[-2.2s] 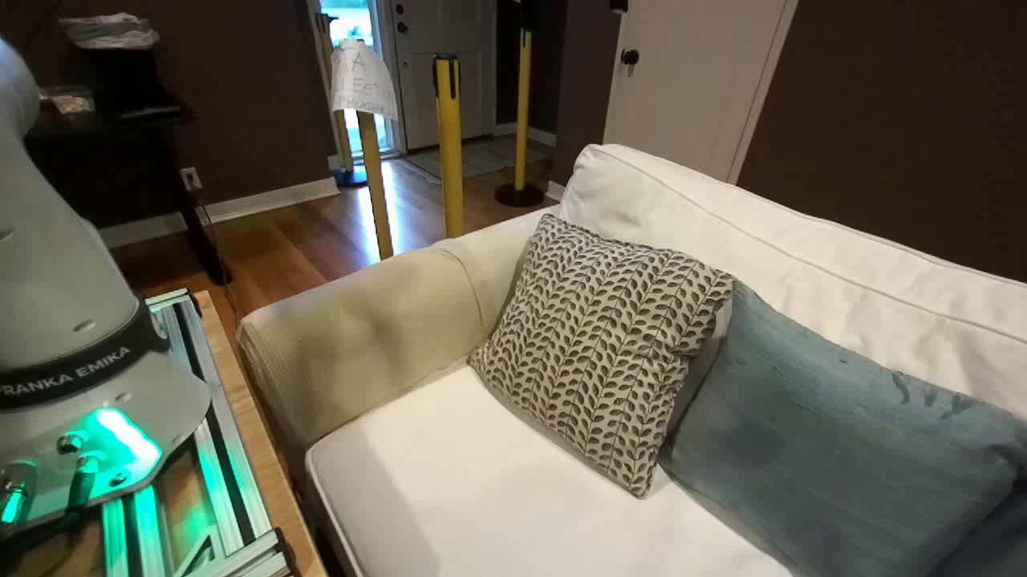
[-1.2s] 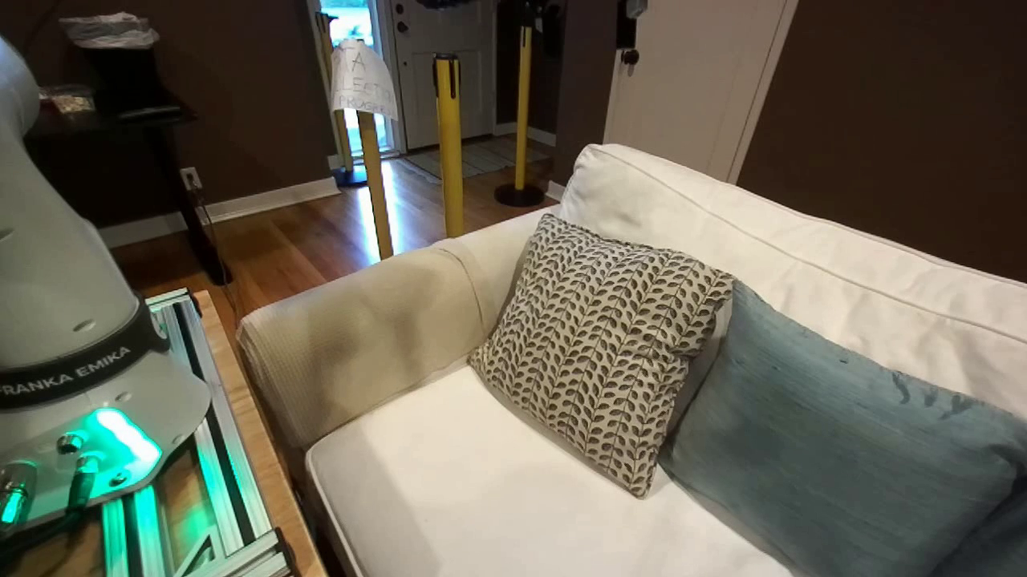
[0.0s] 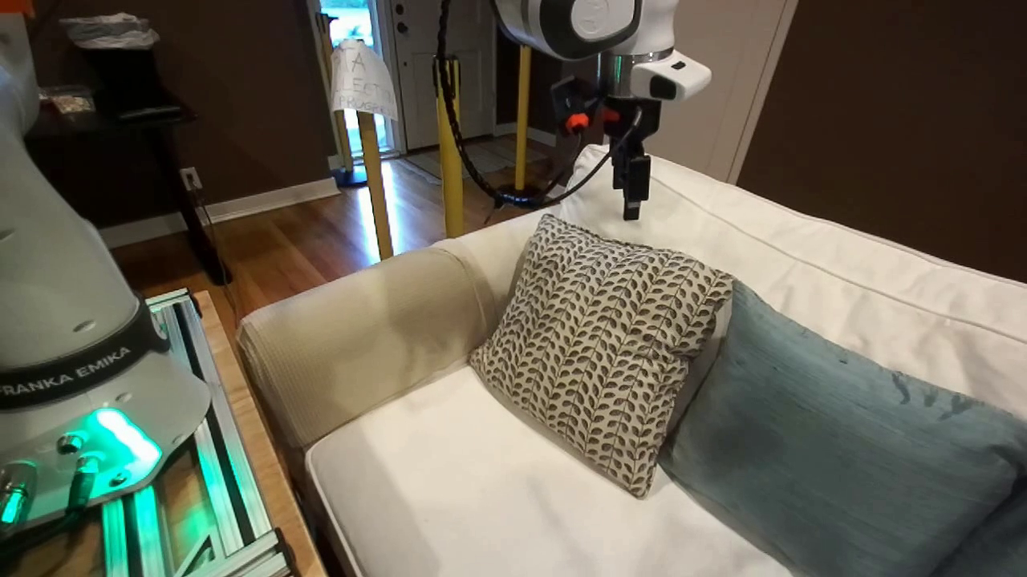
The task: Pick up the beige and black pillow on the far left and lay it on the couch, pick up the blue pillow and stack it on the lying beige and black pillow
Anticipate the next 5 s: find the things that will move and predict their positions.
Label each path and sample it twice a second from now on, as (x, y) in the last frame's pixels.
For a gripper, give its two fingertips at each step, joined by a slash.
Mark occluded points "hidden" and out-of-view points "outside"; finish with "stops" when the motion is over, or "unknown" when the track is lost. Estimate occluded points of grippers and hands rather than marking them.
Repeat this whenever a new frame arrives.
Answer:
beige and black patterned pillow: (599, 341) (599, 341) (599, 341) (599, 341) (599, 341) (599, 342) (599, 343) (596, 342) (593, 339) (587, 332) (579, 326)
gripper: (632, 218)/(620, 190) (635, 214)/(622, 186) (635, 236)/(629, 205) (638, 255)/(634, 223) (650, 268)/(645, 237) (657, 279)/(651, 248) (656, 285)/(651, 261) (645, 281)/(643, 274) (633, 270)/(632, 266) (616, 251)/(615, 248) (602, 238)/(601, 234)

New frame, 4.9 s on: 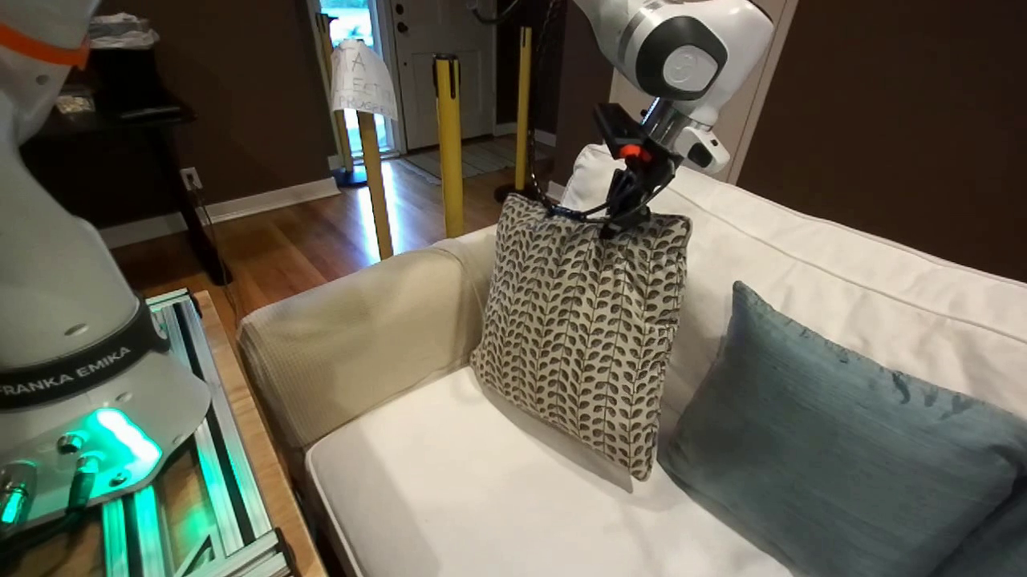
beige and black patterned pillow: (581, 325) (569, 333) (605, 356) (605, 356) (605, 356) (605, 356) (601, 359) (597, 362) (586, 362) (577, 359) (571, 348)
gripper: (605, 239)/(604, 235) (571, 225)/(570, 221) (547, 186)/(547, 182) (596, 202)/(592, 182) (622, 248)/(609, 221) (651, 288)/(636, 262) (678, 291)/(663, 263) (656, 315)/(646, 287) (623, 310)/(619, 296) (603, 295)/(603, 290) (582, 272)/(582, 266)

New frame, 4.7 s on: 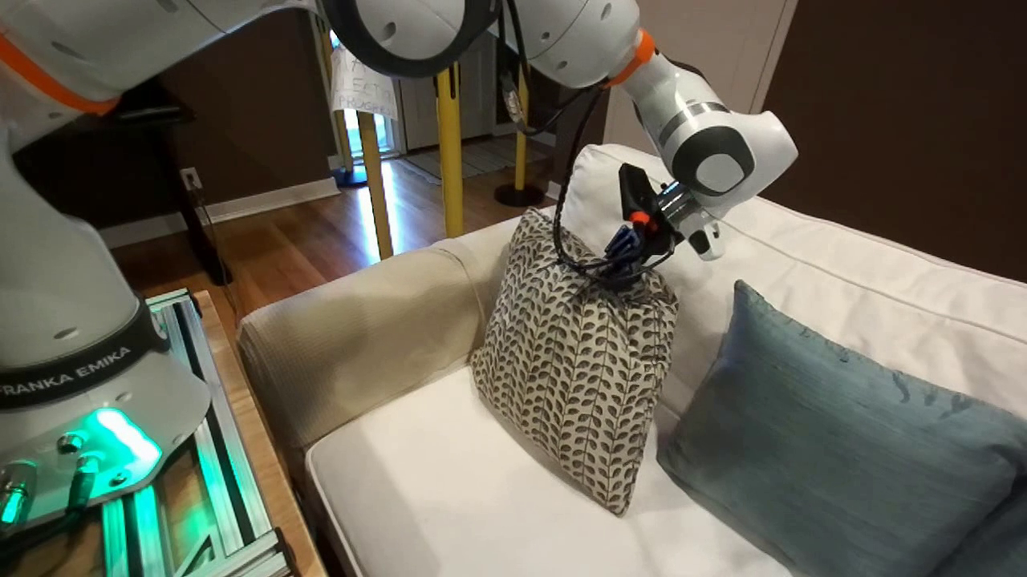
beige and black patterned pillow: (575, 356) (567, 341) (560, 327) (538, 328) (505, 355) (485, 381) (486, 399) (501, 413) (520, 410) (543, 417) (547, 418)
gripper: (593, 286)/(593, 281) (576, 261)/(576, 255) (570, 240)/(571, 235) (546, 222)/(548, 218) (519, 238)/(521, 234) (493, 265)/(497, 262) (506, 299)/(511, 295) (534, 317)/(549, 302) (584, 319)/(598, 288) (628, 293)/(627, 262) (683, 270)/(670, 243)

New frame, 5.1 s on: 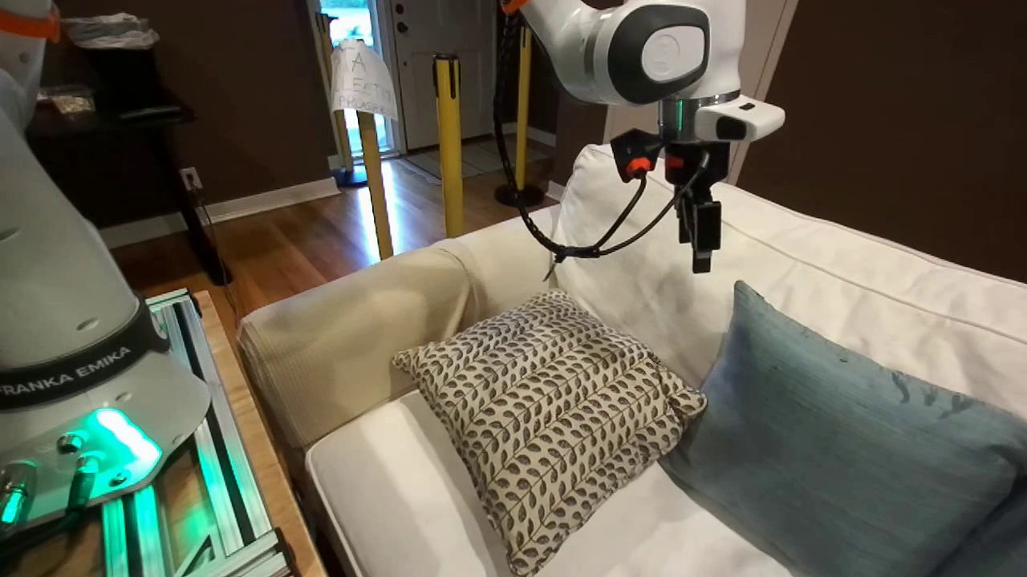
blue pillow: (836, 450) (836, 450) (836, 450) (836, 450) (836, 450) (833, 452) (830, 453) (829, 453) (842, 438) (854, 393) (789, 329)
gripper: (701, 271)/(686, 244) (718, 276)/(704, 248) (789, 327)/(780, 292) (825, 364)/(816, 326) (832, 368)/(824, 332) (801, 380)/(798, 349) (789, 379)/(789, 366) (787, 377)/(788, 373) (803, 358)/(802, 354) (845, 305)/(844, 301) (828, 235)/(826, 232)

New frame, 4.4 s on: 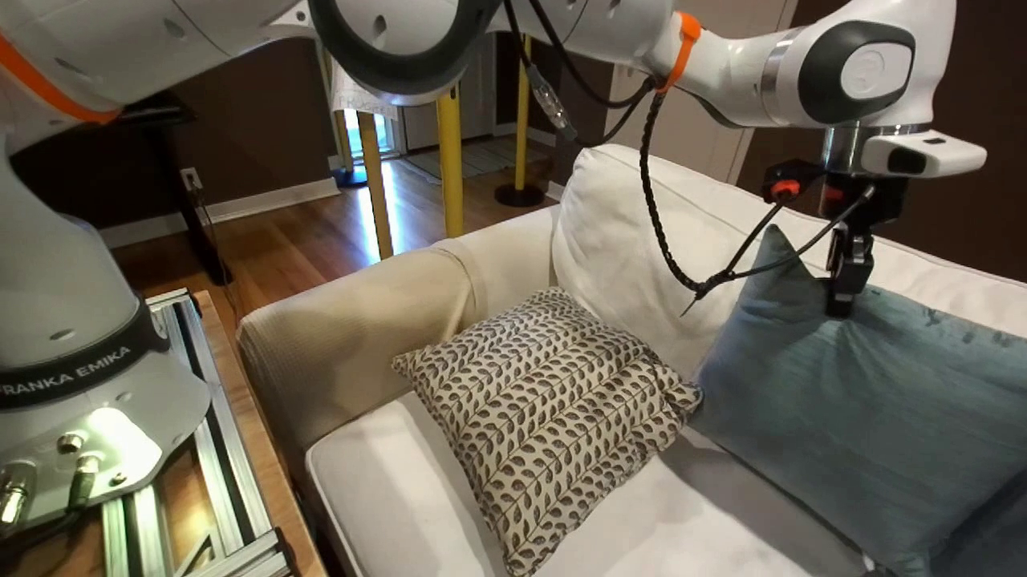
blue pillow: (867, 406) (802, 341) (737, 277) (661, 237) (604, 222) (577, 232) (501, 295) (406, 402) (387, 425) stops
gripper: (840, 318)/(839, 314) (836, 249)/(833, 247) (761, 182)/(759, 180) (654, 155)/(653, 154) (597, 132)/(598, 133) (561, 113)/(562, 116) (541, 99)/(543, 105) (548, 108)/(551, 126) (567, 89)/(572, 129) (631, 157)/(624, 166) (595, 211)/(586, 194)

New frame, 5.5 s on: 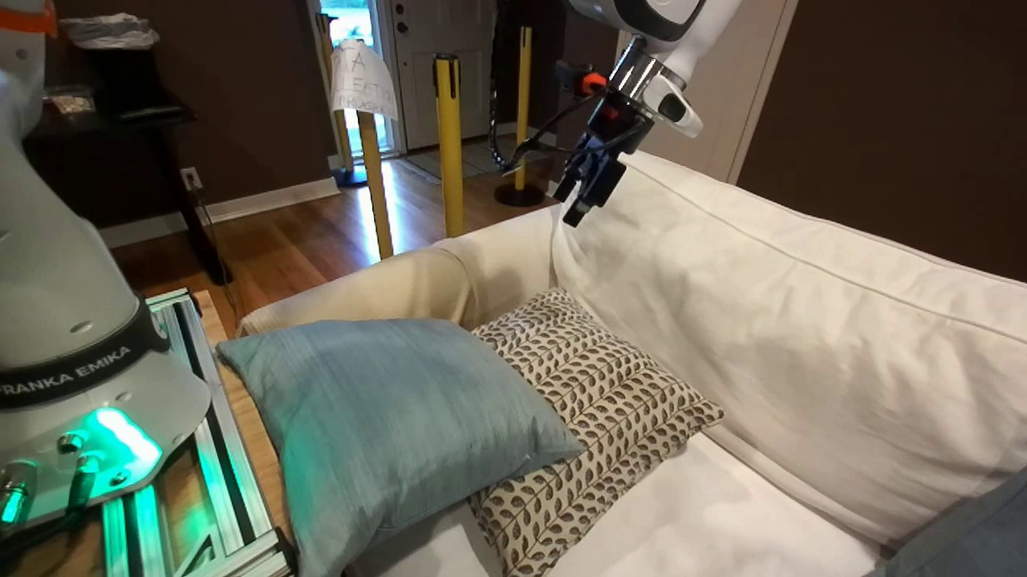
blue pillow: (388, 425) (388, 425) (388, 425) (388, 425) (388, 425) (387, 428) (388, 428) (401, 421) (439, 401) (477, 381) (503, 364)
gripper: (570, 226)/(559, 203) (541, 238)/(530, 221) (511, 288)/(501, 272) (497, 330)/(488, 311) (488, 361)/(480, 340) (479, 374)/(471, 357) (477, 368)/(475, 363) (488, 351)/(487, 350) (501, 313)/(500, 312) (522, 279)/(520, 278) (541, 249)/(539, 248)

